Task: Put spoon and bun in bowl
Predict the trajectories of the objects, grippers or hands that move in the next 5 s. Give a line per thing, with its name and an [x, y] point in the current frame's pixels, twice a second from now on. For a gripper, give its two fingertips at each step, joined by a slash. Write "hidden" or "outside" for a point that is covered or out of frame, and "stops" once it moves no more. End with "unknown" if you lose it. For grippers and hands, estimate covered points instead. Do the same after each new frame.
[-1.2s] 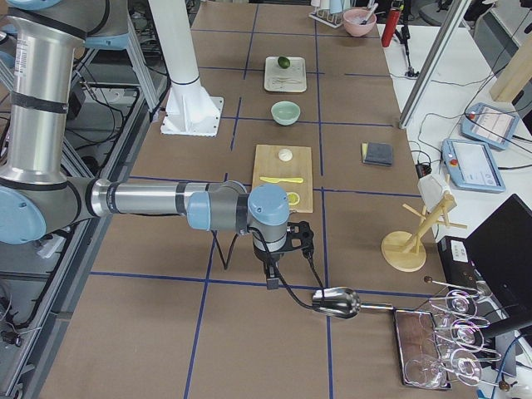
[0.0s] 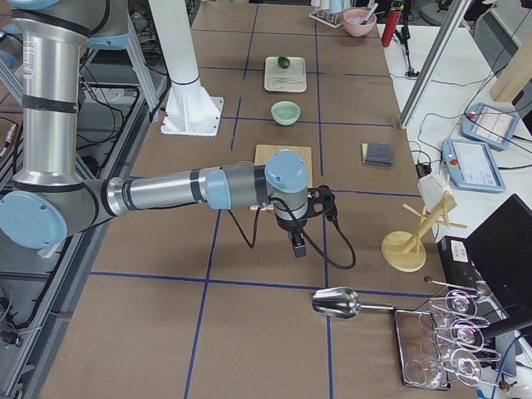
white spoon: [286, 81] [286, 81] [286, 81] [286, 81] [286, 81] [286, 81] [286, 81] [287, 87] [288, 98] [289, 107] [291, 109]
left black gripper: outside outside outside [303, 49]/[309, 42] [298, 68]/[301, 60] [295, 75]/[297, 69] [292, 80]/[293, 76] [292, 87]/[292, 85] [293, 97]/[293, 94] [294, 102]/[295, 99] [298, 83]/[302, 78]

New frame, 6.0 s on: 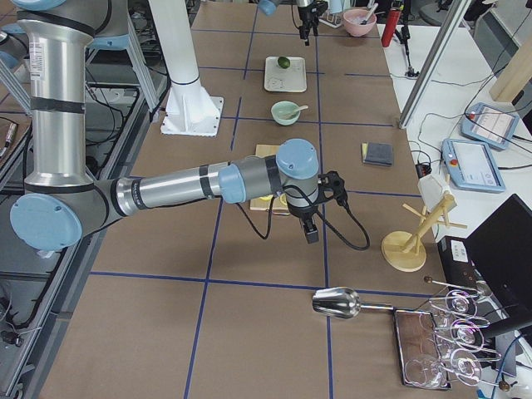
round white bun: hidden hidden hidden [285, 155] [285, 155] [285, 153] [287, 140] [288, 119] [286, 108] [283, 113] hidden
right black gripper: [313, 242]/[310, 230] [308, 214]/[305, 204] [302, 187]/[300, 178] [297, 159]/[295, 152] [290, 157]/[289, 150] [287, 153]/[286, 147] [288, 139]/[287, 134] [289, 117]/[288, 112] [287, 106]/[287, 101] [288, 108]/[287, 102] [301, 126]/[303, 120]

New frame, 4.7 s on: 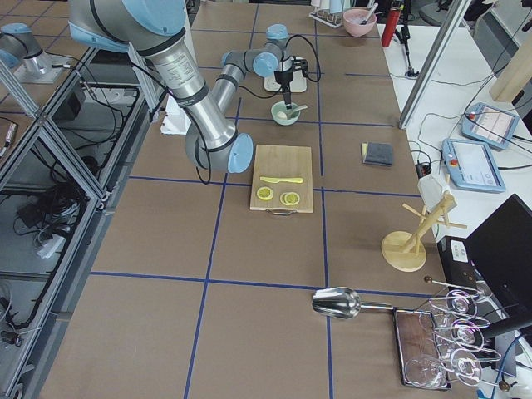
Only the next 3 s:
right black gripper: [288, 109]/[288, 103] [310, 138]/[314, 133] [330, 168]/[338, 162] [315, 203]/[320, 195] [300, 237]/[302, 227] [285, 271]/[283, 259] [284, 273]/[282, 261]

